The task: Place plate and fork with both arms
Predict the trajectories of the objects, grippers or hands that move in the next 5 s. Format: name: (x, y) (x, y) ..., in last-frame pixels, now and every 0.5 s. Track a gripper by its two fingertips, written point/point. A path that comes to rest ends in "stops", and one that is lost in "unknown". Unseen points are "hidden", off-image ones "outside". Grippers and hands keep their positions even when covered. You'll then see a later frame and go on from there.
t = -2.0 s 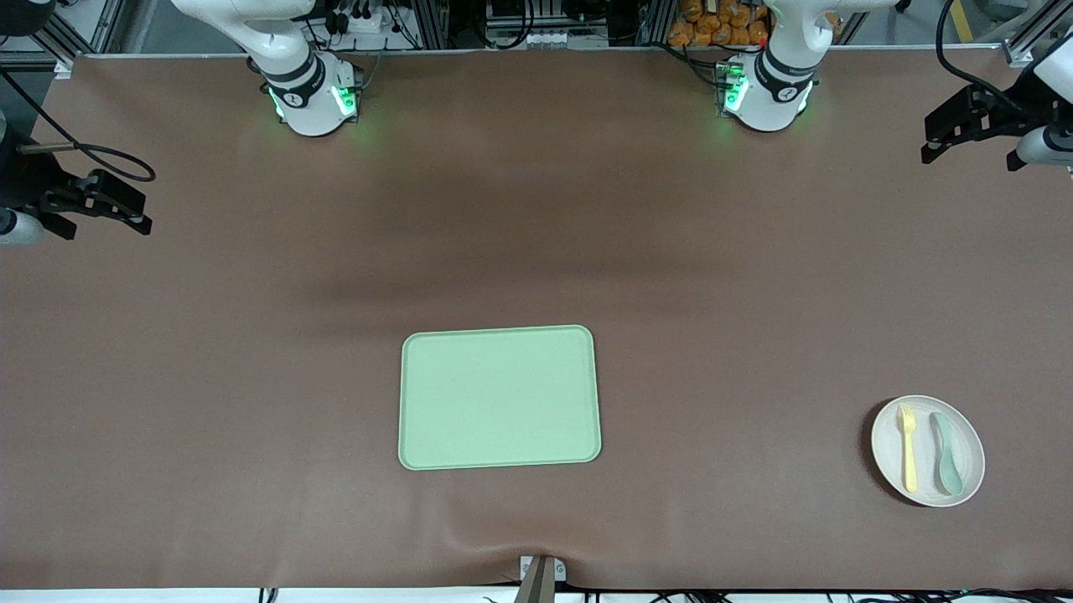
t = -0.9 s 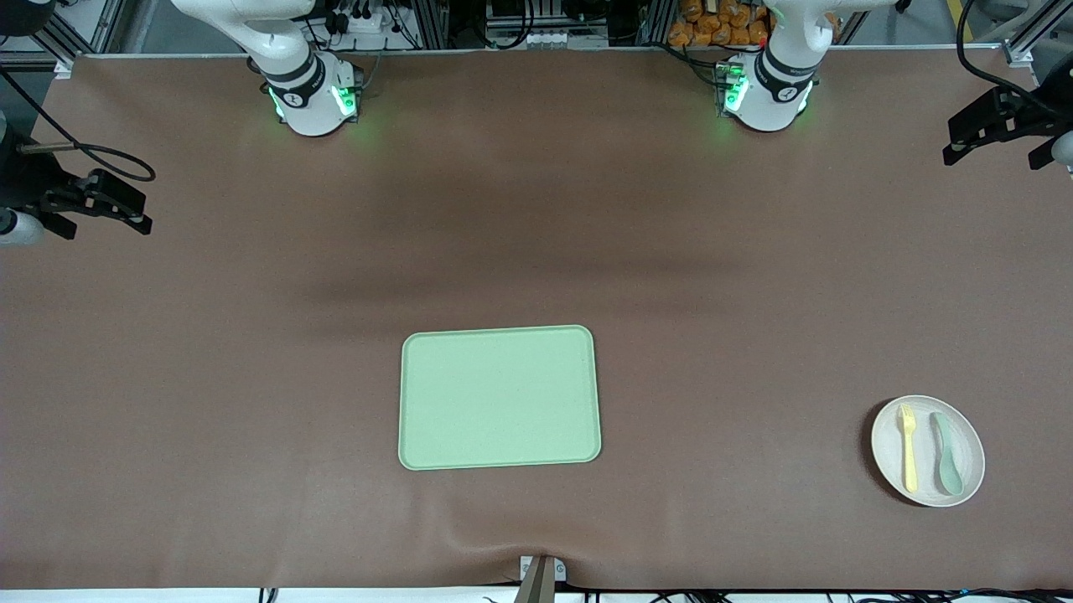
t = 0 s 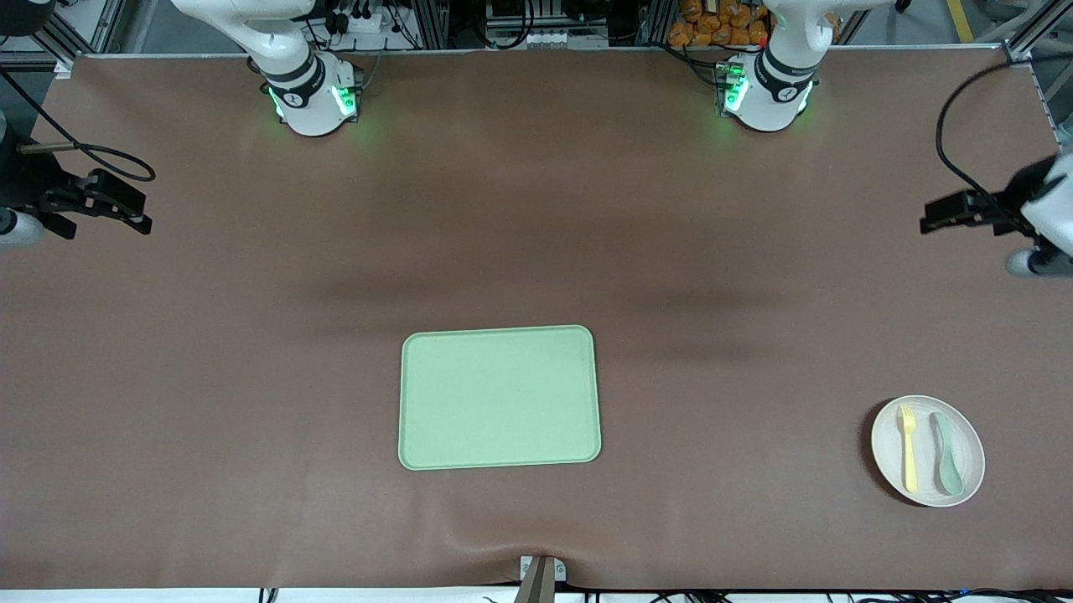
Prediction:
round beige plate: (927, 451) (927, 451) (927, 451) (928, 451) (930, 451) (931, 451) (931, 451) (931, 451) (935, 453) (929, 475) (899, 479)
yellow fork: (909, 447) (909, 447) (909, 447) (909, 447) (912, 447) (912, 447) (912, 447) (913, 447) (920, 450) (914, 471) (884, 475)
pale green spoon: (946, 454) (946, 454) (946, 454) (946, 454) (948, 454) (949, 454) (949, 454) (950, 454) (955, 458) (951, 476) (923, 479)
robot's left gripper: (925, 228)/(992, 229) (947, 333)/(1004, 328) (950, 408)/(1003, 401) (949, 441)/(998, 432) (969, 452)/(1018, 441) (969, 454)/(1018, 443) (967, 456)/(1015, 445) (958, 459)/(1006, 448) (973, 461)/(990, 457) (979, 470)/(983, 468) (956, 474)/(959, 473)

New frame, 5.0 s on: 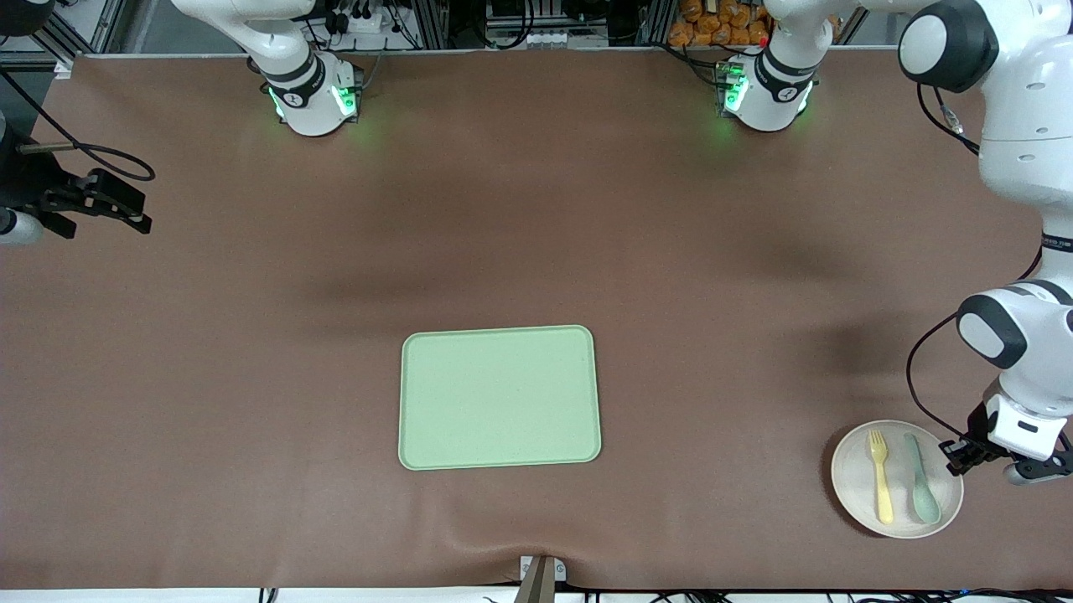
round beige plate: (897, 479) (887, 471) (775, 454) (606, 410) (535, 388) (520, 393) (513, 392) stops
yellow fork: (882, 476) (870, 469) (763, 453) (599, 409) (528, 387) (515, 392) (508, 392) stops
pale green spoon: (920, 479) (911, 471) (799, 454) (631, 410) (558, 387) (542, 392) (535, 390) stops
robot's left gripper: (955, 473)/(957, 472) (944, 464)/(947, 463) (825, 450)/(827, 449) (651, 398)/(654, 397) (578, 375)/(580, 375) (566, 382)/(568, 381) (557, 380)/(560, 379) (547, 389)/(568, 385) (564, 393)/(612, 380) (629, 371)/(683, 355) (737, 314)/(801, 302)
robot's right gripper: (77, 232)/(147, 227) (77, 232)/(147, 227) (77, 232)/(147, 227) (77, 231)/(146, 227) (76, 232)/(146, 228) (75, 237)/(145, 233) (92, 252)/(160, 247) (123, 263)/(189, 256) (183, 294)/(245, 284) (304, 349)/(362, 344) (376, 393)/(429, 392)

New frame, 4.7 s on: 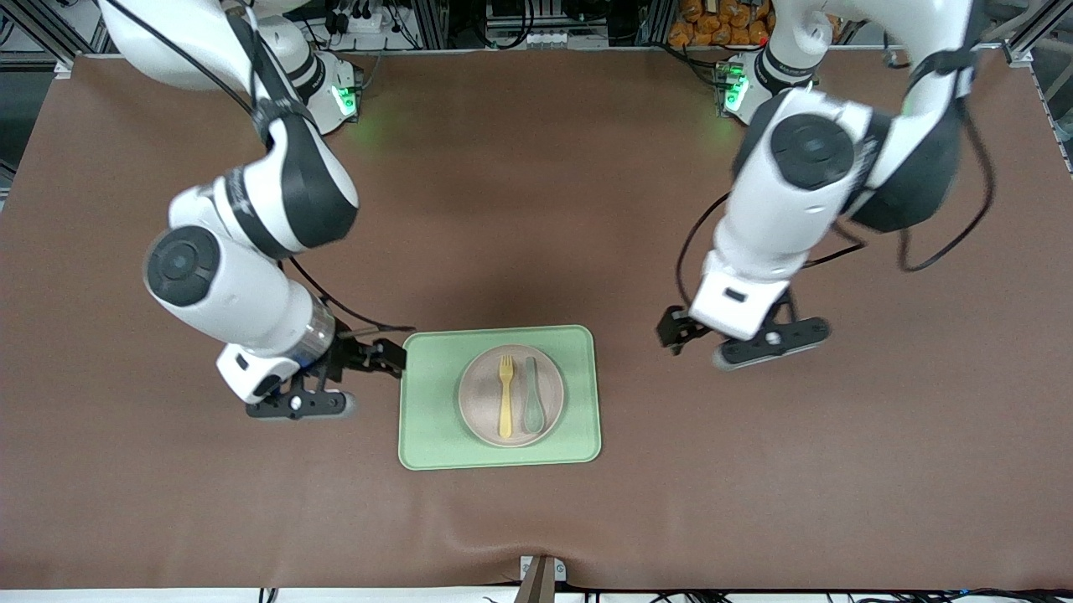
yellow fork: (506, 395) (506, 395) (506, 395) (506, 395) (506, 395) (506, 395) (506, 395) (506, 395) (504, 395) (500, 400) (474, 416)
robot's left gripper: (676, 346)/(735, 331) (780, 270)/(849, 265) (846, 222)/(920, 224) (867, 197)/(941, 201) (868, 193)/(940, 197) (913, 185)/(985, 184) (893, 182)/(969, 184) (897, 180)/(974, 187) (903, 179)/(979, 186) (899, 178)/(974, 187) (890, 177)/(965, 186)
robot's right gripper: (343, 377)/(399, 373) (408, 398)/(459, 401) (447, 398)/(487, 403) (475, 388)/(509, 391) (477, 387)/(507, 389) (482, 380)/(509, 381) (485, 377)/(512, 378) (487, 376)/(512, 377) (493, 375)/(508, 376) (492, 378)/(506, 379) (475, 389)/(489, 391)

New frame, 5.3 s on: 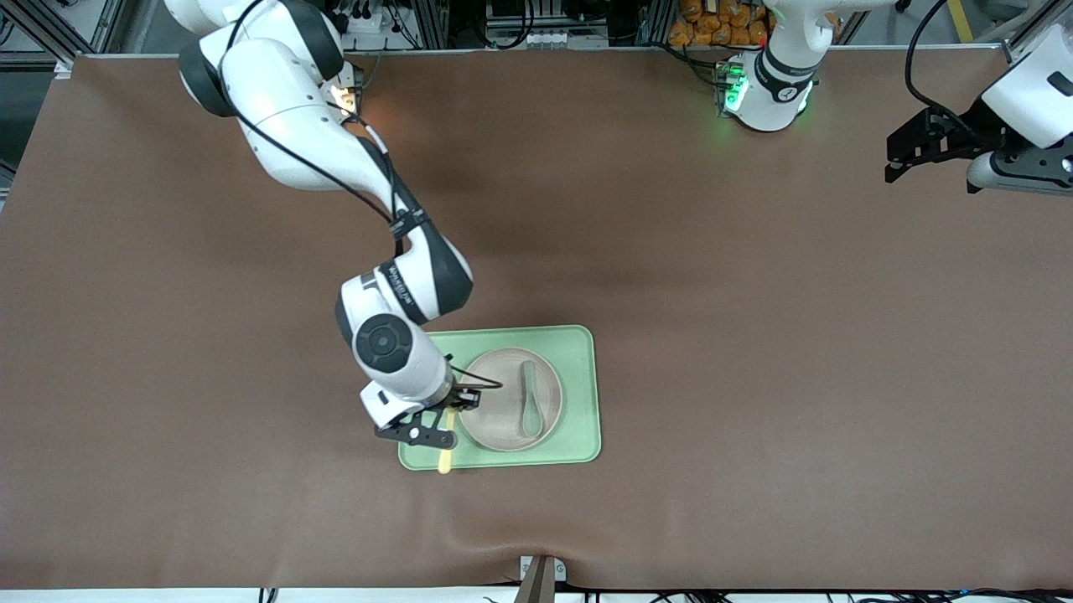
yellow fork: (449, 430) (435, 421) (436, 412) stops
robot's right gripper: (444, 404)/(458, 406) (427, 399)/(440, 400) (427, 389)/(441, 391) (409, 388)/(453, 392) (330, 395)/(378, 406) (253, 348)/(307, 358) (153, 288)/(217, 293) (149, 230)/(214, 231) (110, 223)/(181, 224) (94, 231)/(169, 224) (84, 226)/(160, 221)

